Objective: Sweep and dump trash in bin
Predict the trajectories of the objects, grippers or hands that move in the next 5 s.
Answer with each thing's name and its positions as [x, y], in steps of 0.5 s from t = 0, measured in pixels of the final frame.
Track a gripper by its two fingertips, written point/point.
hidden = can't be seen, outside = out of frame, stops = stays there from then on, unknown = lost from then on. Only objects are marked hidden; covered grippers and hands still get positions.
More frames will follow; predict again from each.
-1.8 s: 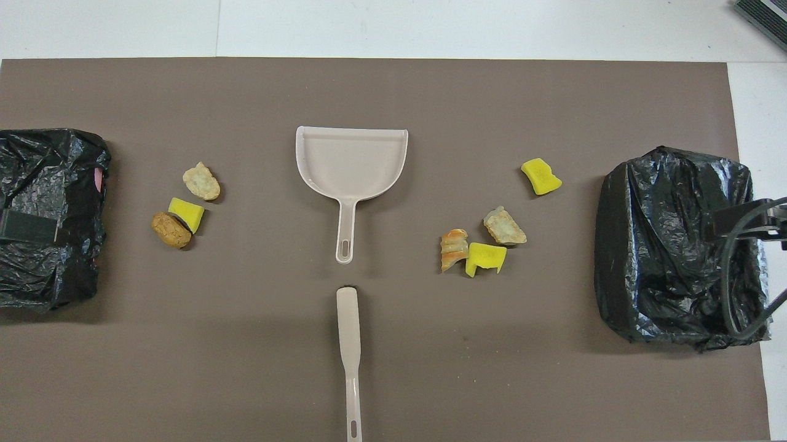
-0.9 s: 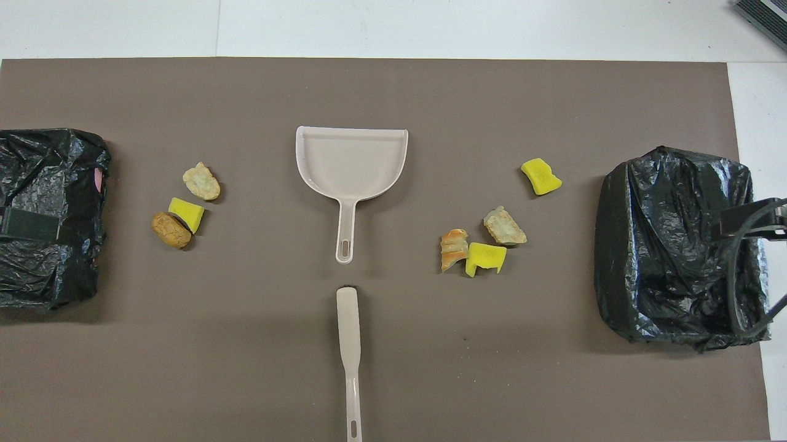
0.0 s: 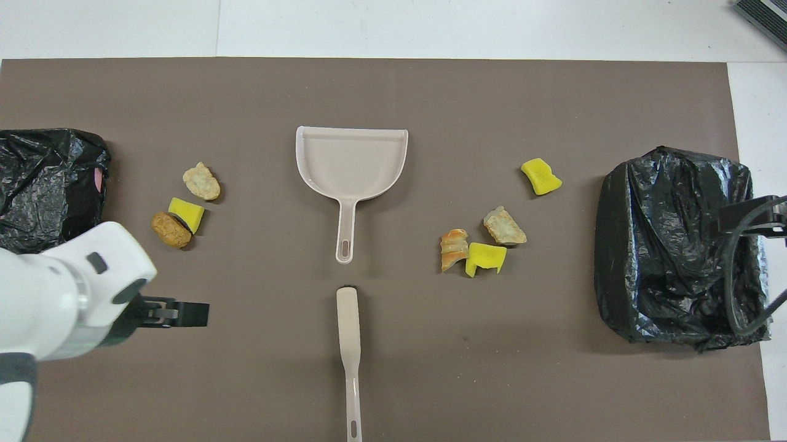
beige hand brush: [350, 365] [350, 365] [350, 365] [350, 365] [346, 365] [329, 365] [253, 331] [168, 278] [108, 248] stops
robot's left gripper: [201, 312]/[138, 309] [320, 345]/[265, 343] [375, 371]/[328, 369] [375, 378]/[330, 377] [355, 381]/[342, 380] [340, 380]/[326, 381] [261, 347]/[245, 348] [174, 295]/[158, 296] [115, 267]/[100, 268] stops
robot's right gripper: [786, 238]/[716, 230] [786, 237]/[715, 230] [785, 237]/[714, 230] [756, 228]/[688, 223] [679, 198]/[620, 202] [616, 191]/[563, 194] [550, 189]/[501, 190] [477, 204]/[427, 201] [400, 229]/[352, 228] [378, 223]/[332, 220] [364, 221]/[342, 220]

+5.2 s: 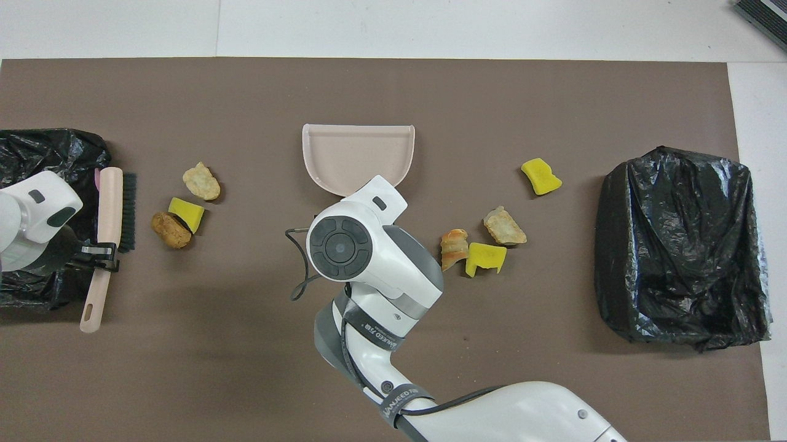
beige dustpan: [358, 179] [364, 181] [377, 202] [407, 223] [401, 232] stops
beige hand brush: [106, 246] [112, 243] [121, 238] [135, 238] [154, 243] [211, 247] [299, 268] [334, 275] [304, 252] [234, 238] [250, 213]
brown bread nugget: [171, 230] [171, 230] [171, 230] [174, 230] [187, 233] [239, 240] [328, 257] [352, 259] [370, 260] stops
yellow sponge wedge: [187, 214] [187, 214] [187, 214] [187, 214] [193, 211] [244, 213] [328, 229] [405, 234] stops
pale striped pastry piece: [202, 182] [202, 182] [202, 182] [202, 182] [202, 182] [243, 181] [291, 177] stops
robot's left gripper: [112, 264]/[98, 265] [116, 262]/[102, 264] [130, 253]/[117, 256] [140, 254]/[127, 255] [160, 259]/[147, 260] [216, 262]/[203, 263] [307, 282]/[294, 283] [345, 289]/[333, 291] [313, 268]/[301, 272] [238, 256]/[225, 255] [251, 230]/[239, 229]
robot's right gripper: [363, 218]/[348, 218] [380, 218]/[364, 221] [422, 228]/[410, 241] [453, 225]/[449, 240] stops

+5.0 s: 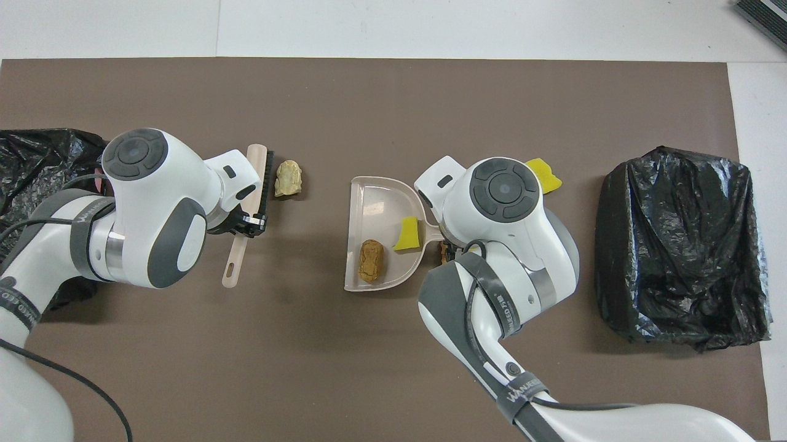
beige dustpan: [400, 232] [400, 232] [400, 232] [400, 232] [400, 232] [402, 233] [408, 227] [454, 214] [545, 204] [660, 214] [754, 230]
beige hand brush: [248, 212] [296, 237] [339, 270] [316, 273] [314, 325] [333, 366] [355, 379] stops
brown bread nugget: [370, 260] [370, 260] [370, 262] [371, 262] [371, 262] [373, 262] [379, 257] [427, 249] [517, 242] [630, 250] [719, 266]
yellow sponge wedge: [407, 235] [407, 235] [407, 235] [407, 235] [407, 235] [408, 235] [415, 228] [463, 213] [553, 204] [666, 213] [759, 227]
pale striped pastry piece: [288, 178] [337, 191] [386, 220] [384, 220] [384, 220] [385, 220] [391, 213] [438, 199] [527, 189] [639, 196] [721, 212]
robot's left gripper: [250, 230]/[238, 228] [299, 256]/[287, 252] [340, 288]/[329, 283] [319, 287]/[307, 285] [303, 334]/[288, 334] [349, 396]/[335, 397] [361, 394]/[348, 394] [366, 393]/[353, 394] [377, 382]/[336, 388] [343, 317]/[297, 329] [264, 282]/[218, 292]
robot's right gripper: [450, 225]/[449, 240] [450, 225]/[449, 240] [450, 225]/[449, 240] [450, 225]/[449, 240] [450, 225]/[449, 241] [453, 226]/[452, 241] [458, 220]/[458, 235] [507, 199]/[509, 215] [609, 187]/[611, 204] [730, 196]/[732, 213] outside

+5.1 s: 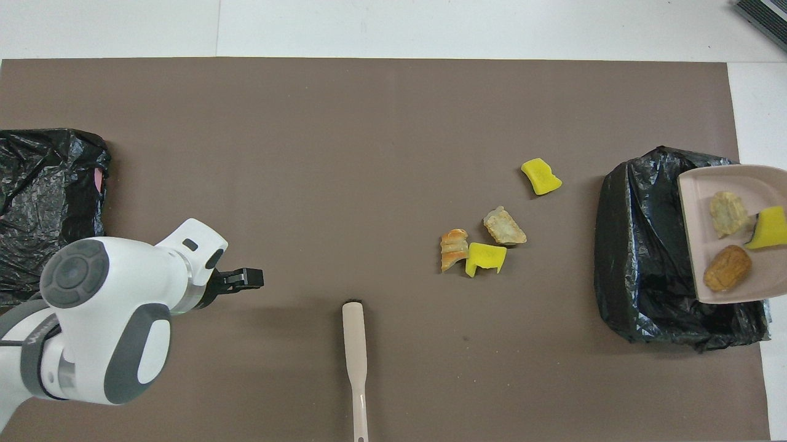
beige dustpan: [764, 232] [769, 235] [773, 254] [783, 249] [777, 243] [770, 240] [771, 244] [760, 254] [739, 245] [692, 212] [620, 191]
brown bread nugget: [728, 268] [715, 267] [651, 278] [675, 298] stops
yellow sponge wedge: [769, 228] [756, 232] [744, 249] [751, 245] [738, 238] [720, 237] [698, 254] [698, 253] hidden [698, 253] [698, 253]
pale striped pastry piece: [729, 214] [714, 218] [662, 230] [662, 230] [662, 230] [662, 230] [662, 230] [662, 230] [662, 230] hidden [662, 230]
robot's left gripper: [255, 281]/[209, 290] [201, 283]/[149, 286] [143, 276]/[82, 279] [61, 256]/outside [74, 242]/[2, 245] [68, 235]/outside [54, 215]/outside [55, 221]/outside stops
robot's right gripper: outside outside outside outside outside outside outside outside outside outside/[774, 254] [687, 234]/[668, 244]

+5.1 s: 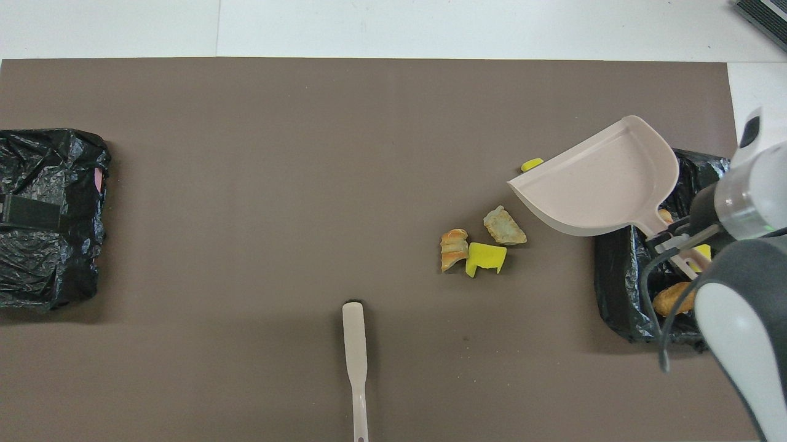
beige dustpan: [611, 189] [513, 183] [430, 191] [365, 188] [358, 184] stops
robot's left gripper: [60, 223]/outside [61, 224]/outside [61, 226]/outside [60, 228]/outside [59, 228]/outside [59, 228]/outside [59, 228]/outside [57, 228]/outside [179, 190]/[113, 191] [303, 167]/[251, 175] [360, 204]/[313, 208]
robot's right gripper: [673, 233]/[654, 242] [552, 224]/[532, 229] [442, 229]/[423, 229] [370, 226]/[353, 226] [357, 217]/[341, 217] [370, 214]/[325, 212] [377, 242]/[324, 238] [380, 314]/[328, 310] [388, 373]/[337, 370] [387, 406]/[340, 404] [374, 410]/[348, 409]

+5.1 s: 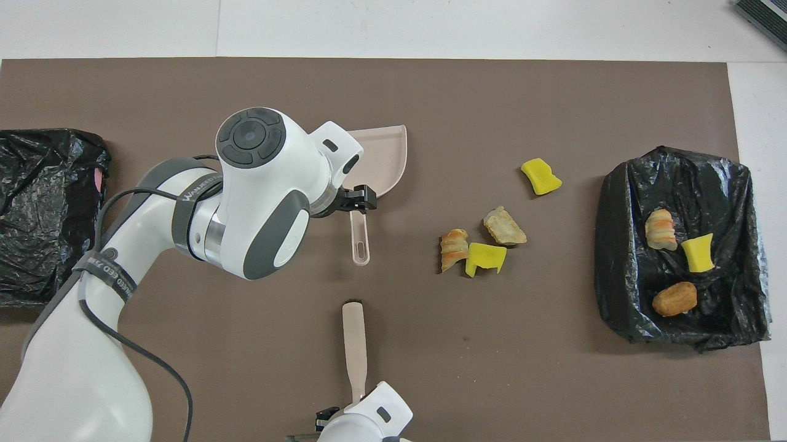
beige dustpan: [353, 184] [353, 184] [353, 184] [353, 184] [346, 183] [335, 183] [326, 184] [316, 194] [325, 208] [337, 230] [330, 260]
beige hand brush: [357, 379] [377, 376] [428, 360] [489, 328] [526, 307] [547, 293] [565, 280] [579, 242] [576, 200] [572, 194] [530, 215]
yellow sponge scrap: [541, 176] [541, 176] [541, 176] [541, 176] [541, 176] [541, 176] [541, 176] [541, 176] [541, 176] [541, 178] [503, 196]
robot's left gripper: [361, 206]/[314, 210] [371, 218]/[325, 222] [374, 229]/[330, 232] [371, 234]/[344, 237] [357, 236]/[342, 236] [336, 231]/[320, 230] [307, 245]/[290, 240] [277, 258]/[262, 250] [267, 259]/[255, 247] [262, 250]/[258, 234] [254, 272]/[254, 255]
robot's right gripper: [372, 410]/[350, 409] [373, 407]/[359, 406] [437, 394]/[422, 394] [501, 357]/[486, 358] [539, 342]/[523, 344] [576, 321]/[560, 323] [588, 312]/[573, 315] [602, 275]/[588, 278] [593, 228]/[579, 231] [592, 211]/[579, 216] [543, 236]/[531, 241]

